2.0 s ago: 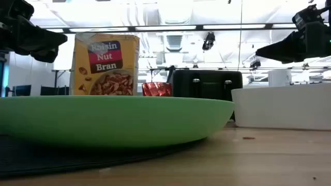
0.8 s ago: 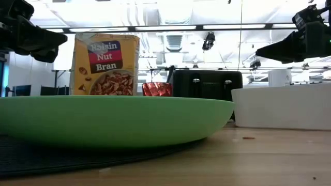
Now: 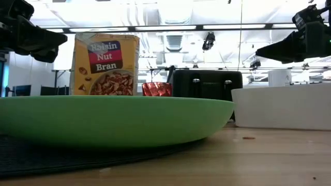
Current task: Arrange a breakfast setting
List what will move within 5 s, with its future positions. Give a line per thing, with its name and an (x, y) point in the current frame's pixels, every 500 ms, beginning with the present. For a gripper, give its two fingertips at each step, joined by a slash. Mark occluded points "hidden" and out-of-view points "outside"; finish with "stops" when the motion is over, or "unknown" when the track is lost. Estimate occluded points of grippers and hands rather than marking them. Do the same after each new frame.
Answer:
robot's left gripper: (65, 40)/(65, 40) (65, 40)/(65, 40) (65, 40)/(65, 40) (65, 40)/(65, 40) outside outside (68, 40)/(68, 40) (62, 60)/(62, 60) (70, 64)/(81, 65) (64, 59)/(75, 59) (68, 57)/(78, 58)
robot's right gripper: (257, 63)/(256, 63) (257, 63)/(256, 63) (257, 63)/(256, 63) (257, 63)/(256, 63) (255, 48)/(254, 51) (250, 25)/(251, 29) (239, 20)/(240, 24) (235, 23)/(237, 27) (235, 26)/(236, 29) stops

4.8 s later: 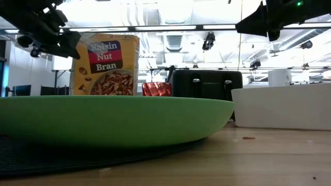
Raisin Nut Bran cereal box: (105, 75) (105, 75) (105, 75) (105, 75) (105, 75) (113, 74) (118, 73) stops
robot's left gripper: (68, 56)/(78, 58) (76, 58)/(85, 58) (87, 38)/(93, 37) (72, 24)/(72, 24) (61, 35)/(61, 35) (83, 47)/(83, 47) (78, 55)/(78, 55) (80, 84)/(80, 84) (78, 82)/(86, 83) (83, 88)/(92, 89) (92, 95)/(100, 96)

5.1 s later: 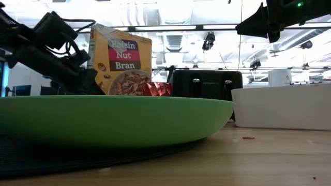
Raisin Nut Bran cereal box: (118, 73) (121, 74) (117, 76) (126, 56) (115, 61) (108, 64) (105, 64) (101, 64) (110, 52) (101, 34) (54, 8)
shiny red cup: (157, 102) (157, 102) (157, 102) (157, 102) (157, 102) (158, 102) (159, 102) (160, 102) (164, 102) stops
black round placemat: (83, 150) (83, 150) (83, 150) (83, 150) (84, 149) (86, 148) (89, 147) (93, 146) stops
robot's left gripper: (95, 95)/(103, 96) (102, 101)/(110, 102) (106, 106)/(107, 106) (109, 75)/(109, 75) (97, 33)/(97, 33) (81, 62)/(81, 62) (74, 73)/(74, 73) (78, 67)/(80, 65) (88, 47)/(88, 47) (85, 14)/(85, 14) outside

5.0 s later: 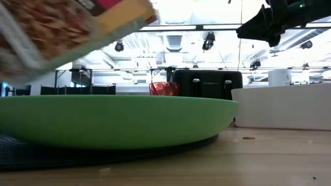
Raisin Nut Bran cereal box: (54, 8) (20, 8) (0, 11) (0, 16) (0, 18) (0, 16) (0, 19) (0, 23) (0, 26) (7, 22) (43, 8)

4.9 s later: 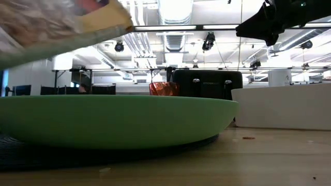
Raisin Nut Bran cereal box: (36, 3) (69, 28) (88, 52) (90, 64) (90, 66) (87, 69) (87, 69) (89, 69) (91, 70) (94, 70) (97, 58)
robot's left gripper: outside outside (83, 36)/(83, 36) (82, 58)/(82, 58) (71, 77)/(74, 78) (66, 87)/(77, 89) (74, 88)/(84, 87) (76, 94)/(87, 94) (79, 102)/(88, 102) (84, 101)/(85, 101) (88, 91)/(88, 91)

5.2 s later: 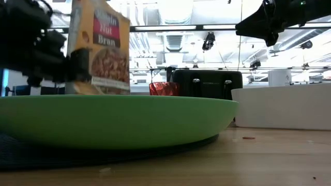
Raisin Nut Bran cereal box: (98, 50) (98, 8) hidden hidden hidden (31, 49) (49, 0) (73, 6) (76, 8) (61, 17) (44, 28)
robot's left gripper: (90, 75)/(90, 75) outside outside outside outside outside outside outside outside outside outside
robot's right gripper: (235, 29)/(235, 33) (235, 29)/(235, 33) (235, 29)/(235, 34) (235, 26)/(235, 32) (235, 30)/(234, 37) (227, 38)/(226, 44) (226, 38)/(225, 44) (225, 34)/(224, 40) (224, 35)/(223, 40) (221, 25)/(220, 30) (220, 27)/(219, 32)

